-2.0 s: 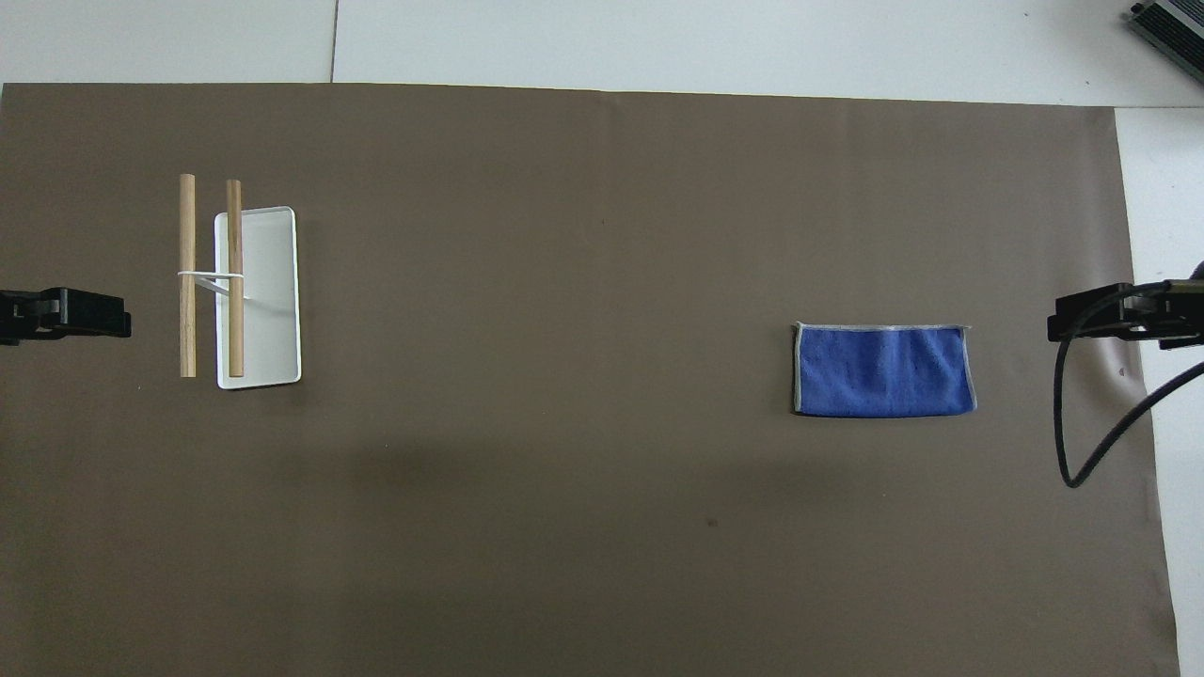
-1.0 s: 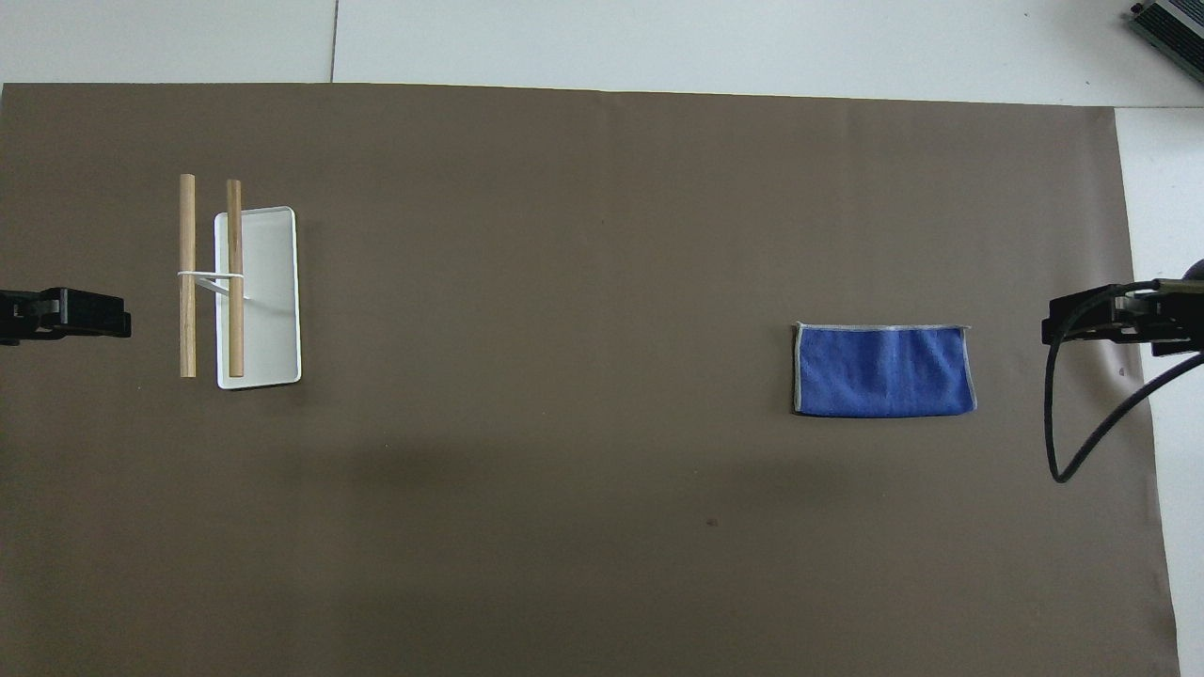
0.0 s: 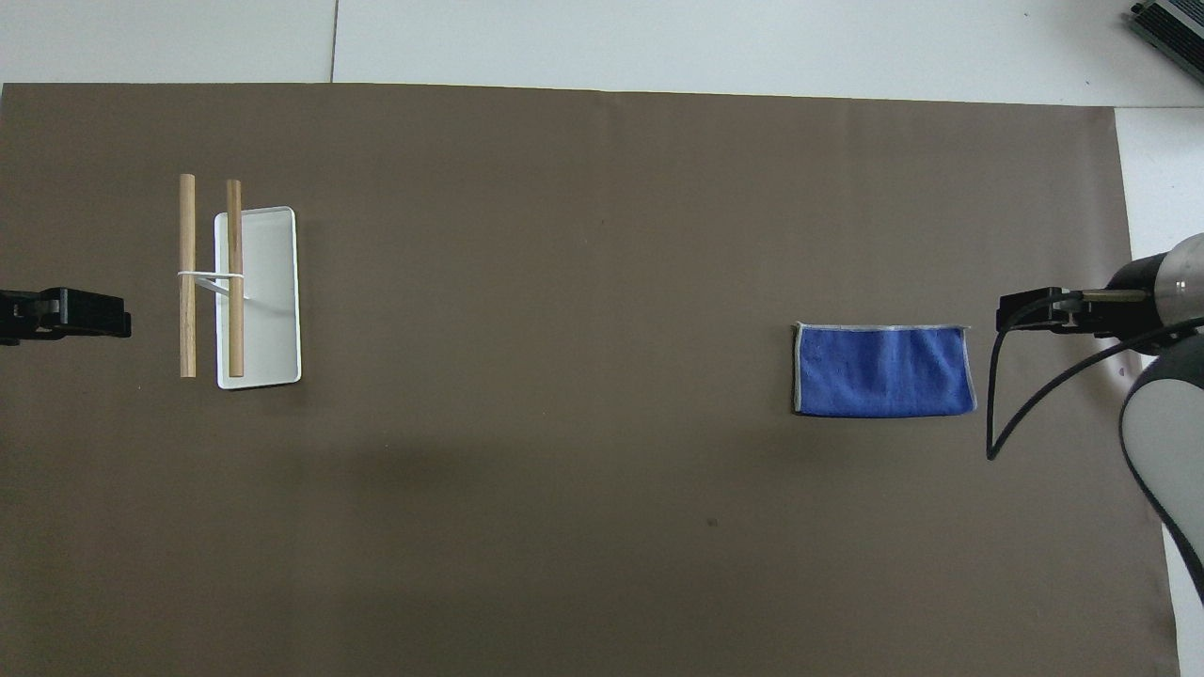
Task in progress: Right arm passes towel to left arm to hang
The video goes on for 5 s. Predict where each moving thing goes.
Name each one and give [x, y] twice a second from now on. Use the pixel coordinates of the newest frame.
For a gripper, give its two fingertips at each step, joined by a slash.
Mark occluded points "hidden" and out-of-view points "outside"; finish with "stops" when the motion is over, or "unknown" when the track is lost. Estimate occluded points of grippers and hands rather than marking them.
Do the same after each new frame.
blue towel: [884, 370] [884, 370] [884, 370] [884, 370] [886, 364] [849, 323] [808, 237] [745, 192] [606, 203] [564, 207] [514, 224]
robot's left gripper: [114, 324]/[8, 332] [114, 324]/[8, 332] [114, 324]/[8, 332] [115, 324]/[9, 332] [115, 324]/[10, 332] [119, 324]/[15, 332] [119, 324]/[14, 332] [121, 325]/[17, 334] [168, 311]/[76, 335] [218, 172]/[194, 257] [338, 148]/[356, 239]
robot's right gripper: [1094, 325]/[1002, 319] [956, 316]/[884, 317] [932, 356]/[867, 357] [924, 361]/[860, 362] [894, 358]/[879, 357] [872, 314]/[869, 313] [834, 228]/[832, 227] [771, 173]/[771, 170] [629, 187]/[629, 183] [599, 185]/[600, 181] [547, 202]/[548, 198]

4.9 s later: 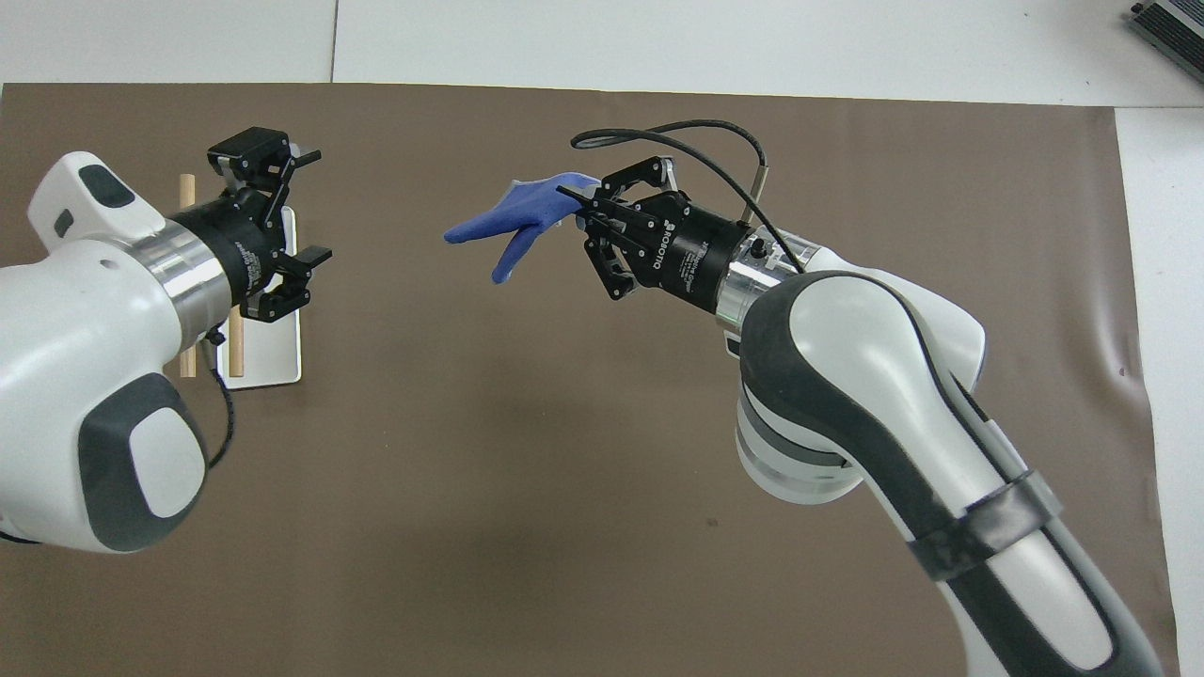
blue towel: [521, 218] [494, 241] [485, 248] [484, 248] [486, 244] [481, 239] [317, 234] [255, 262] [344, 280] [304, 276] [214, 266]
robot's left gripper: [307, 151]/[320, 242] [391, 150]/[411, 242] [406, 164]/[424, 251] [425, 199]/[434, 279] [441, 211]/[446, 259] [435, 224]/[436, 226] [276, 190]/[277, 193] [211, 231]/[212, 234] [297, 223]/[298, 225] [249, 228]/[250, 230] [96, 228]/[97, 230]
robot's right gripper: [556, 196]/[557, 192] [516, 224]/[517, 220] [519, 223]/[520, 219] [519, 223]/[520, 220] [519, 223]/[520, 219] [519, 223]/[520, 220] [552, 241]/[561, 189] [660, 270]/[638, 215] [746, 246]/[699, 220] [822, 226]/[759, 230] [902, 212]/[834, 236]

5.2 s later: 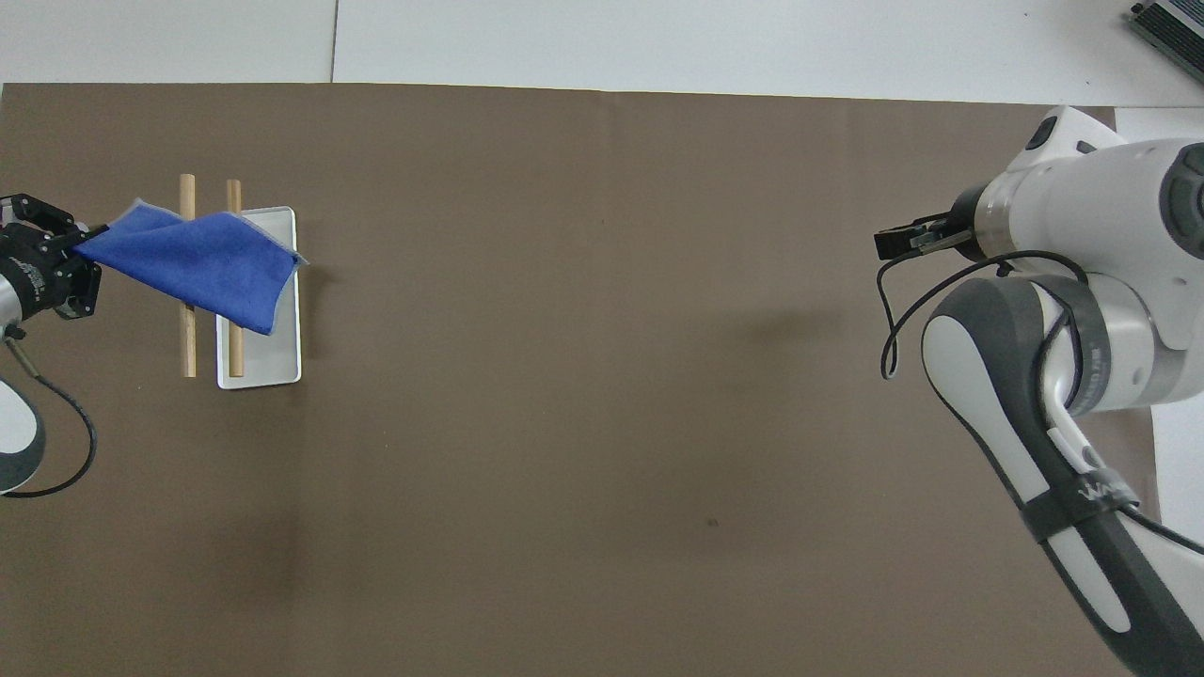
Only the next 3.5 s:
blue towel: [199, 263] [190, 269] [207, 269] [221, 267] stops
robot's left gripper: [91, 228]/[92, 230] [88, 269]/[89, 272] [84, 268]/[95, 289] [61, 229]/[98, 301] [74, 212]/[52, 292] [120, 230]/[42, 285] [90, 326]/outside [81, 339]/outside
robot's right gripper: [965, 215]/[888, 237] [1026, 249]/[934, 245] [1131, 299]/[1034, 273] [1130, 329]/[1032, 302] [1134, 330]/[1033, 310] [1129, 322]/[1024, 307] stops

